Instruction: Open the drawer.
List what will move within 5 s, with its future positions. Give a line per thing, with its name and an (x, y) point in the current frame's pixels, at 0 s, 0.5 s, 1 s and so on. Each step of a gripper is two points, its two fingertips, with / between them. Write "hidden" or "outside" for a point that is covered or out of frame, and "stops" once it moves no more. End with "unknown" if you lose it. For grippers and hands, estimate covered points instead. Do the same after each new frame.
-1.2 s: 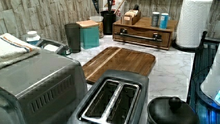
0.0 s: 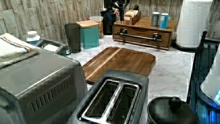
robot gripper: (111, 24)/(122, 22) (117, 24)/(126, 20) (122, 24)/(129, 19) (124, 26)/(131, 21) (128, 29)/(135, 24) (129, 30)/(137, 25) (131, 32)/(139, 27) (130, 35)/(138, 29) (128, 38)/(135, 32) (130, 45)/(137, 39) (131, 48)/(137, 41)

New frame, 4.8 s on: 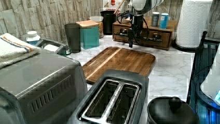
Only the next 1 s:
robot gripper: (131, 47)/(137, 41) (131, 49)/(137, 42) (126, 51)/(134, 44)

